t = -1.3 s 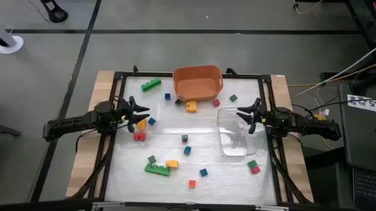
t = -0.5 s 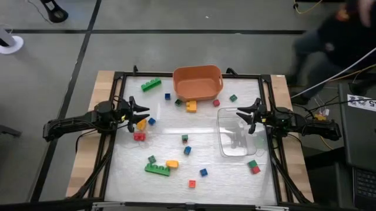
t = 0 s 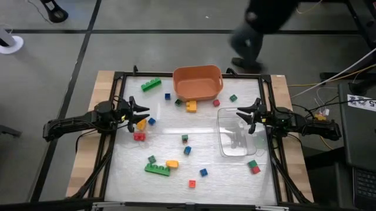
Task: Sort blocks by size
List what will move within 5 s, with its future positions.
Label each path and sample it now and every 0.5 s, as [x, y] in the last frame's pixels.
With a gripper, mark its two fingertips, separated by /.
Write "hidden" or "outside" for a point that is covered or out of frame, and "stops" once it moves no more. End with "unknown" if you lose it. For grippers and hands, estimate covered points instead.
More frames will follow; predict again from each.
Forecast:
robot's right gripper: [236, 113]/[237, 109] [237, 111]/[238, 106] [239, 104]/[241, 101] [244, 96]/[249, 89] [242, 80]/[250, 74] [238, 85]/[245, 80] [233, 96]/[239, 90] [233, 100]/[238, 95] [233, 100]/[238, 95] [235, 100]/[238, 97] [243, 95]/[246, 92]

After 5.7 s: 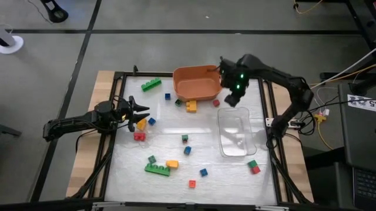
small green cube: [185, 138] [185, 138] [185, 138] [185, 138] [185, 138] [185, 138] [185, 138] [185, 138] [185, 138] [185, 137] [192, 134]
robot's left gripper: [150, 110]/[150, 115] [149, 107]/[150, 112] [149, 107]/[149, 112] [156, 114]/[156, 119] [175, 125]/[175, 131] [181, 135]/[181, 140] [184, 133]/[183, 141] [184, 132]/[183, 142] [185, 133]/[185, 142] [186, 134]/[185, 139] [191, 134]/[191, 137]
robot's right gripper: [232, 107]/[234, 104] [235, 132]/[236, 126] [239, 145]/[240, 137] [239, 146]/[240, 137] [232, 135]/[234, 125] [230, 134]/[232, 125] [230, 134]/[232, 125] [229, 135]/[231, 125] [229, 135]/[231, 125] [229, 135]/[231, 125] [235, 134]/[236, 124]

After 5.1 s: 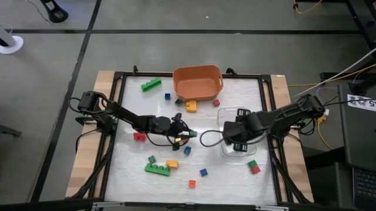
small green cube: [193, 134] [217, 133] [228, 134] stops
small green cube: [253, 164] [253, 164] hidden [253, 164] [253, 164] hidden hidden hidden [239, 171] hidden hidden
robot's left gripper: [194, 133]/[194, 136] [222, 134]/[222, 138] [229, 129]/[229, 134] [229, 125]/[229, 134] [228, 126]/[229, 134] [229, 128]/[229, 136] [229, 130]/[229, 138] [230, 129]/[229, 138] [220, 141]/[219, 149] [208, 158]/[205, 166] [202, 157]/[199, 165]
robot's right gripper: [236, 136]/[238, 126] [241, 148]/[244, 138] [252, 164]/[258, 156] [251, 169]/[259, 164] [249, 168]/[257, 163] [248, 166]/[255, 161] [247, 165]/[251, 162] [243, 174]/[247, 170] [234, 166]/[238, 161] [231, 143]/[235, 138] [233, 142]/[238, 134]

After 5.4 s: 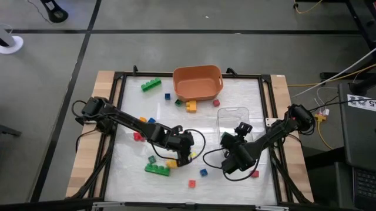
small blue cube: hidden hidden hidden hidden hidden hidden [204, 147] [211, 141] [217, 136] [223, 131] [223, 132]
robot's left gripper: [189, 144]/[191, 152] [188, 140]/[192, 147] [186, 141]/[190, 147] [187, 144]/[191, 150] [187, 146]/[191, 152] [188, 148]/[190, 150] [209, 143]/[210, 146] [228, 127]/[228, 130] [230, 123]/[231, 131] [230, 128]/[231, 135] [230, 129]/[231, 137]
robot's right gripper: [230, 137]/[235, 129] [229, 137]/[234, 128] [229, 137]/[234, 128] [229, 137]/[233, 128] [228, 137]/[233, 128] [229, 137]/[233, 128] [238, 139]/[243, 129] [250, 175]/[254, 165] [254, 187]/[258, 177] [254, 180]/[257, 171] [252, 176]/[256, 167]

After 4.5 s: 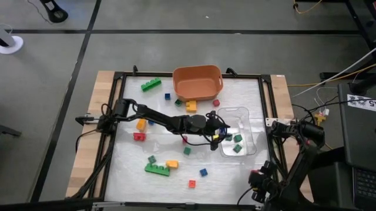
small red cube: [255, 174] hidden hidden hidden [233, 154] [233, 144] hidden hidden hidden hidden [224, 144]
robot's left gripper: [230, 128]/[231, 135] [230, 129]/[231, 137] [230, 129]/[231, 137] [230, 128]/[230, 136] [205, 126]/[204, 134] [186, 127]/[185, 135] [184, 129]/[185, 136] [182, 132]/[186, 137] [182, 133]/[188, 137] [182, 136]/[188, 140] [185, 137]/[186, 139]
robot's right gripper: [254, 180]/[257, 171] [252, 176]/[256, 167] [252, 178]/[255, 170] [248, 183]/[250, 178] [232, 167]/[234, 161] [231, 142]/[233, 137] [232, 138]/[234, 130] stops

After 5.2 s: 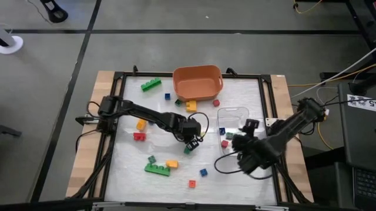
small green cube: [229, 136] [229, 136] [231, 134] [233, 130] stops
small red cube: hidden hidden [227, 134] [231, 141] stops
yellow toy brick: [172, 164] [172, 164] [172, 164] [172, 164] [172, 164] [172, 164] hidden hidden hidden hidden [202, 85]
robot's left gripper: [190, 135]/[192, 137] [223, 127]/[224, 131] [227, 127]/[228, 133] [197, 136]/[196, 144] [175, 157]/[173, 165] [176, 157]/[173, 168] [175, 158]/[173, 167] [179, 147]/[178, 151] [192, 89]/[193, 95] [175, 74]/[177, 81] [152, 79]/[155, 85]
robot's right gripper: [237, 138]/[239, 129] [238, 142]/[241, 132] [234, 147]/[237, 138] [224, 158]/[226, 148] [221, 157]/[223, 147] stops

